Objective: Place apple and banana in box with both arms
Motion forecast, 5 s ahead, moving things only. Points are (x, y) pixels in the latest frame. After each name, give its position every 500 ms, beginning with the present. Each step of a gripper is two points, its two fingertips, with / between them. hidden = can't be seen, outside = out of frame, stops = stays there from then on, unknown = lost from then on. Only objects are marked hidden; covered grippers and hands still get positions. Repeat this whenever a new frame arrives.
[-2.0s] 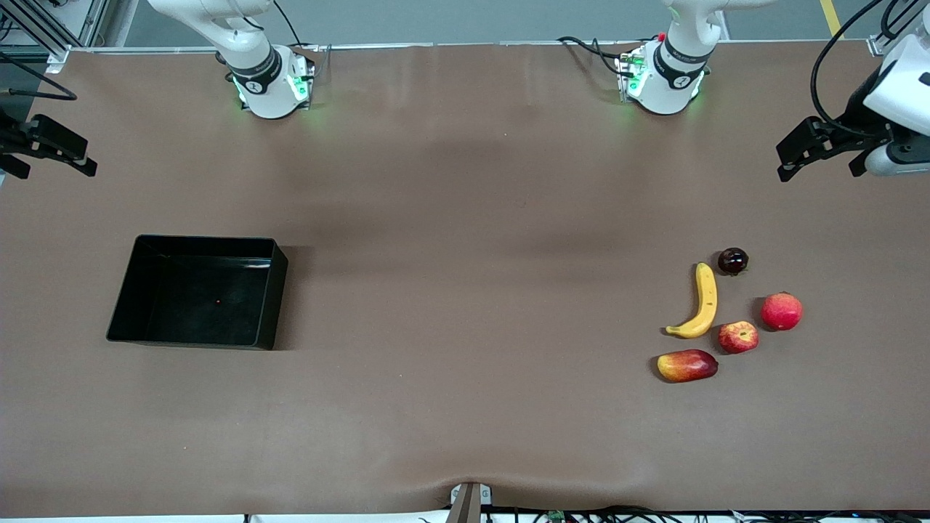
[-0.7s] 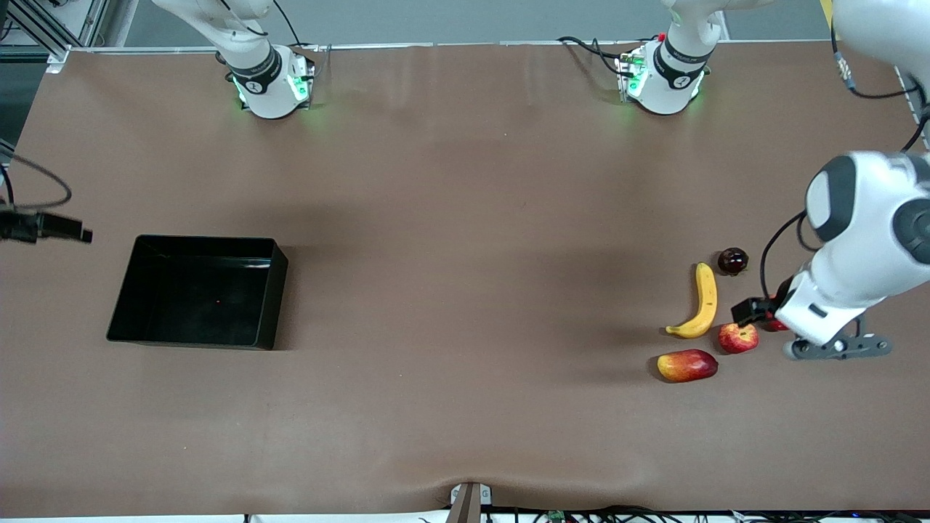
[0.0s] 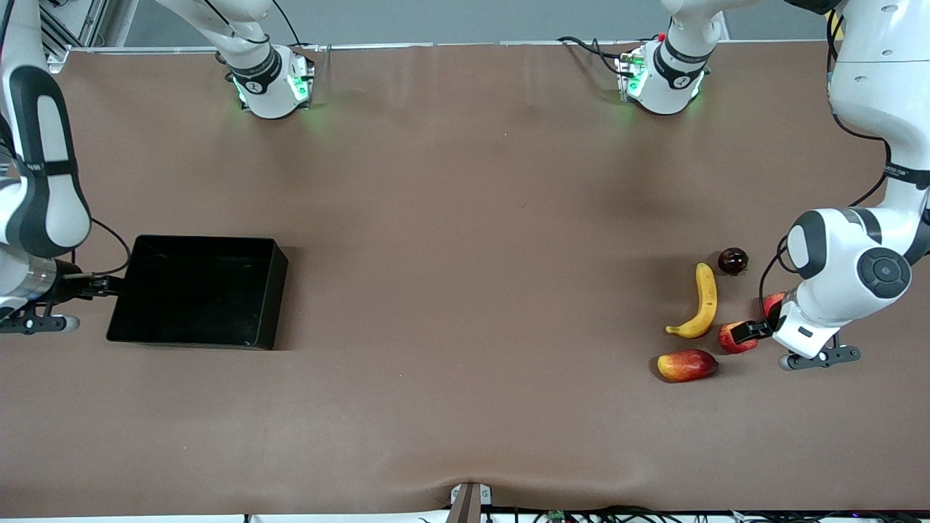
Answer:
black box: (198, 292) (198, 292) (196, 283) (199, 285) (295, 289) (406, 292) (469, 286) (498, 281) stops
red-yellow apple: (738, 337) (738, 337) (737, 339) (745, 345) (758, 334) (753, 312) (735, 284) (682, 271) (616, 262) (577, 257) hidden
robot's left gripper: (738, 341)/(778, 334) (723, 341)/(762, 334) (717, 339)/(751, 334) (728, 348)/(757, 344) (736, 333)/(771, 332) (730, 308)/(768, 308) (709, 280)/(748, 278) (665, 267)/(703, 266) (605, 250)/(642, 248) (536, 259)/(567, 256) (513, 268)/(542, 264)
robot's right gripper: (89, 295)/(131, 293) (110, 295)/(133, 294) (119, 296)/(122, 296) (115, 293)/(118, 293) (221, 297)/(223, 297) (328, 289)/(331, 290) (395, 282)/(397, 283) (424, 278)/(429, 278) (369, 299)/(404, 304) (241, 289)/(287, 302) (105, 249)/(157, 255)

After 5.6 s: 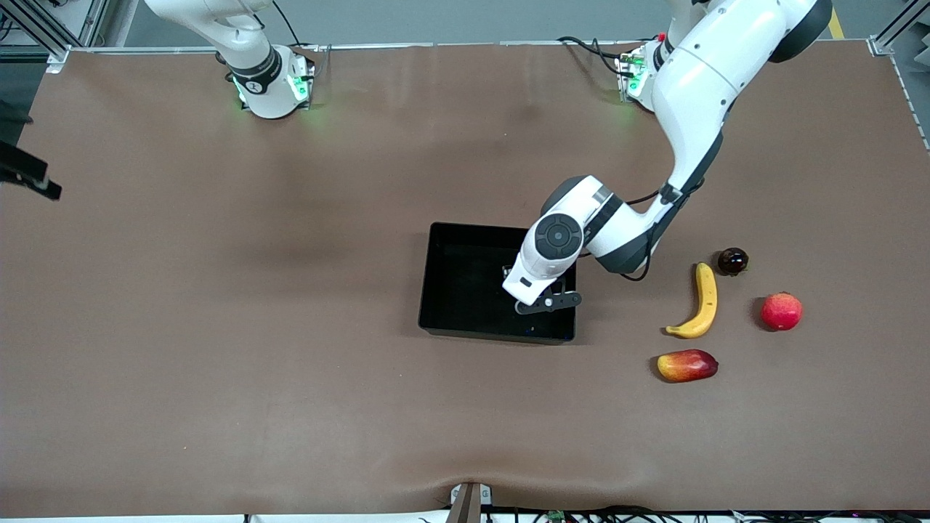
yellow banana: (700, 304) (700, 304) (700, 304) (700, 304) (700, 304) (698, 301) (694, 299) (677, 287) (636, 262) (549, 265) (494, 271)
robot's left gripper: (516, 278)/(543, 273) (511, 283)/(548, 275) (567, 306)/(609, 293) (668, 314)/(711, 311) (680, 311)/(718, 315) (689, 303)/(718, 307) (691, 302)/(713, 304) (672, 285)/(687, 287) (638, 260)/(655, 259) (540, 259)/(554, 253) (484, 270)/(495, 260)
robot's right gripper: outside/(57, 195) outside/(44, 172) outside/(59, 188) (6, 199)/(75, 192) (6, 199)/(74, 192) (7, 200)/(74, 193) (13, 203)/(80, 195) stops

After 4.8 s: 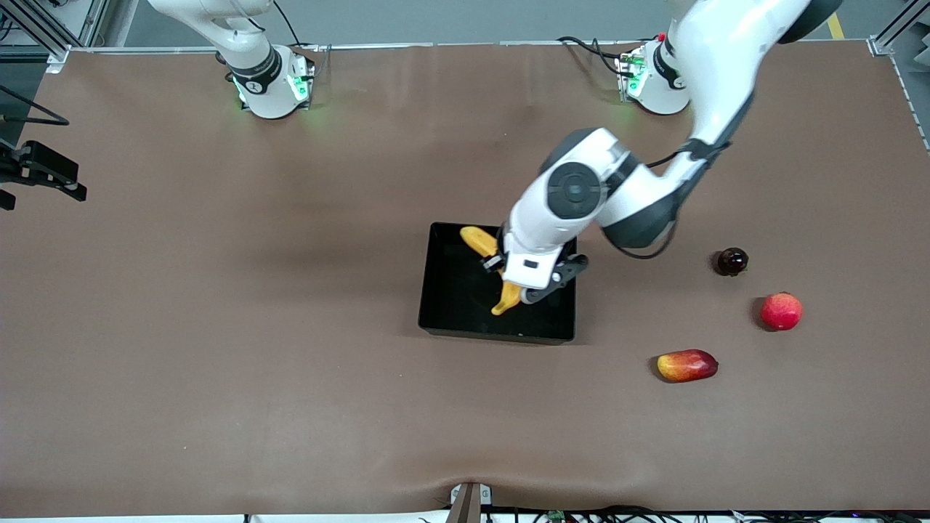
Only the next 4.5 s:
yellow banana: (498, 267) (487, 275) (485, 279) (485, 285) stops
robot's left gripper: (496, 265)/(509, 257) (481, 272)/(491, 262) (482, 273)/(491, 263) (481, 290)/(497, 275) (524, 309)/(564, 287) (639, 279)/(692, 263) (740, 226)/(804, 221) (774, 169)/(840, 168) (773, 155)/(838, 154) (778, 157)/(845, 156)

